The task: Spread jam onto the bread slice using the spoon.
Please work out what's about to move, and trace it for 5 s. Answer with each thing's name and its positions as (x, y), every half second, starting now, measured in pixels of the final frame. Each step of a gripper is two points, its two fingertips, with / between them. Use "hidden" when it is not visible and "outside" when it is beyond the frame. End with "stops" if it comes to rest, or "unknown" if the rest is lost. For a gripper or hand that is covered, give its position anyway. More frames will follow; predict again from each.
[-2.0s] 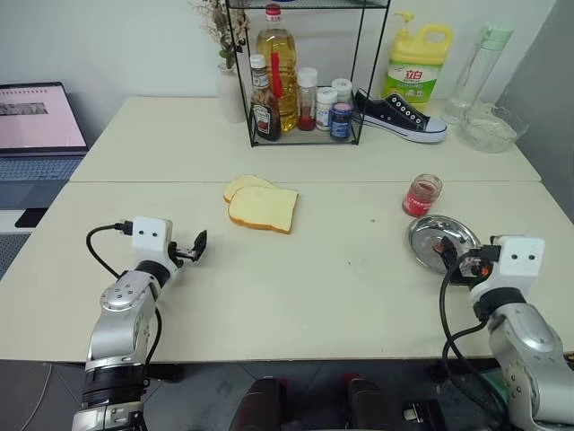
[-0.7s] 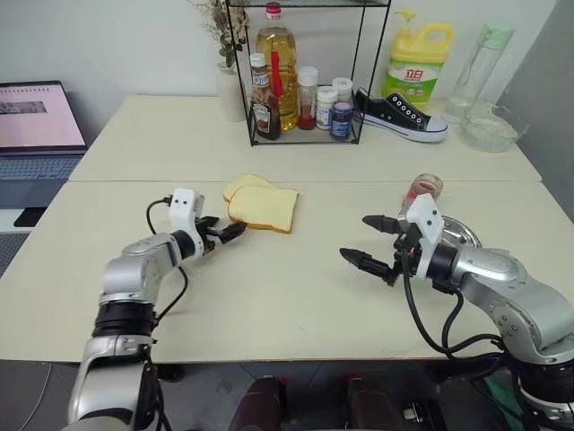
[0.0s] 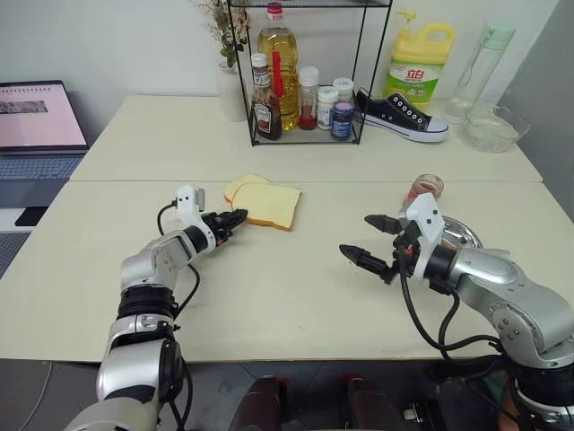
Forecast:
bread slice: (267, 207) (261, 198) (335, 248) (325, 248) (322, 251) stops
clear plastic spoon: (465, 250) (465, 250) (465, 250) (465, 250) (465, 250) (465, 250) (465, 250) (465, 248) (465, 244) (465, 242) (468, 163)
left gripper: (248, 211)/(244, 213) (239, 195)/(237, 197) (308, 223)/(304, 220) (306, 228)/(303, 222) (300, 240)/(295, 221) (330, 238)/(320, 199) (363, 241)/(352, 195) (369, 240)/(358, 194) (368, 240)/(356, 194) (367, 239)/(355, 193) (359, 219)/(345, 177)
right gripper: (339, 246)/(364, 217) (343, 243)/(369, 216) (387, 266)/(411, 235) (370, 290)/(391, 255) (369, 290)/(390, 257) (425, 273)/(463, 266) (469, 245)/(483, 243) (480, 238)/(485, 235) (486, 236)/(490, 232) (491, 234)/(494, 229) (495, 140)/(498, 133)

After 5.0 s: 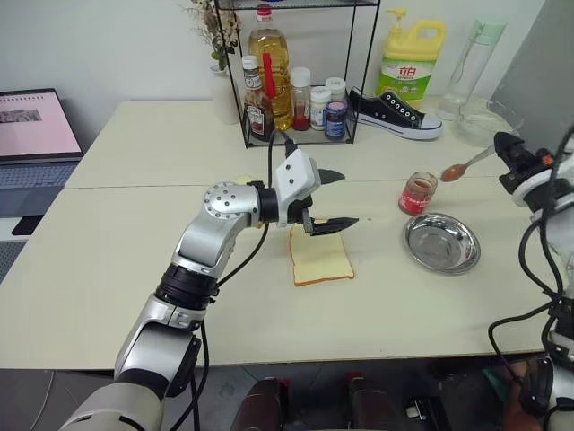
clear plastic spoon: (468, 163) (448, 170) (429, 176) (427, 175) (447, 169) (438, 149) (351, 191) (319, 235) (320, 233) (325, 220) (329, 214)
left gripper: (359, 219)/(345, 177) (356, 216)/(342, 174) (354, 212)/(338, 171) (351, 212)/(334, 170) (351, 213)/(336, 172) (323, 222)/(308, 182) (279, 261)/(260, 223) (274, 269)/(251, 233) (277, 263)/(254, 227) (280, 260)/(257, 223) (282, 260)/(261, 223)
right gripper: (495, 140)/(498, 133) (465, 148)/(468, 141) (435, 156)/(438, 149) (437, 156)/(439, 148) (470, 155)/(473, 147) (469, 131)/(471, 123) (364, 165)/(366, 159) (314, 210)/(316, 205) (310, 210)/(312, 206) (317, 198)/(318, 192) (333, 190)/(334, 185)

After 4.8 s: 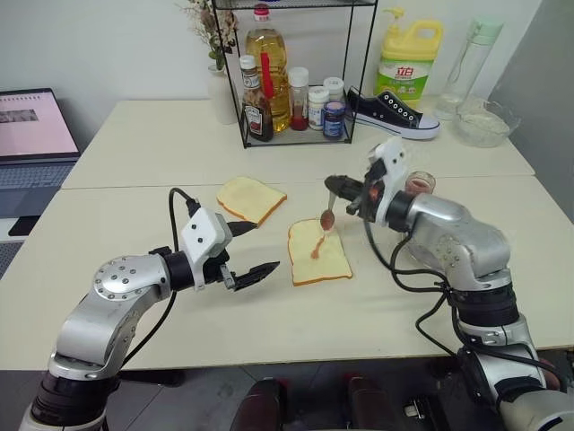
clear plastic spoon: (329, 208) (329, 222) (328, 235) (326, 238) (323, 242) (332, 232) (325, 239) (317, 248) (321, 230) (343, 222) (364, 215)
left gripper: (280, 261)/(257, 224) (286, 259)/(265, 222) (287, 259)/(266, 222) (286, 260)/(265, 223) (285, 260)/(265, 224) (287, 258)/(266, 222) (287, 257)/(266, 221) (287, 259)/(266, 222) (288, 258)/(267, 220) (295, 255)/(277, 217) (303, 253)/(286, 213)
right gripper: (325, 184)/(326, 179) (344, 199)/(346, 195) (343, 215)/(344, 212) (337, 216)/(339, 212) (331, 216)/(333, 213) (342, 209)/(344, 205) (339, 218)/(341, 214) (330, 225)/(332, 222) (336, 211)/(338, 207) (361, 207)/(363, 203) (386, 203)/(388, 198)

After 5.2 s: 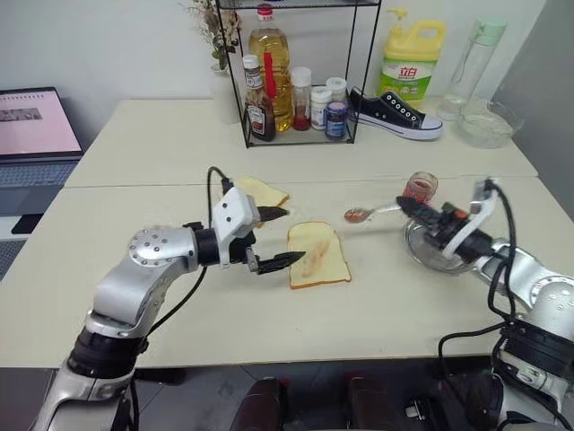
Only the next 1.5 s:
clear plastic spoon: (373, 212) (418, 218) (443, 234) (458, 243)
left gripper: (306, 252)/(290, 212) (336, 257)/(326, 213) (352, 256)/(347, 212) (347, 252)/(342, 209)
right gripper: (396, 201)/(398, 197) (450, 206)/(453, 202) (484, 219)/(488, 215) (519, 230)/(523, 225)

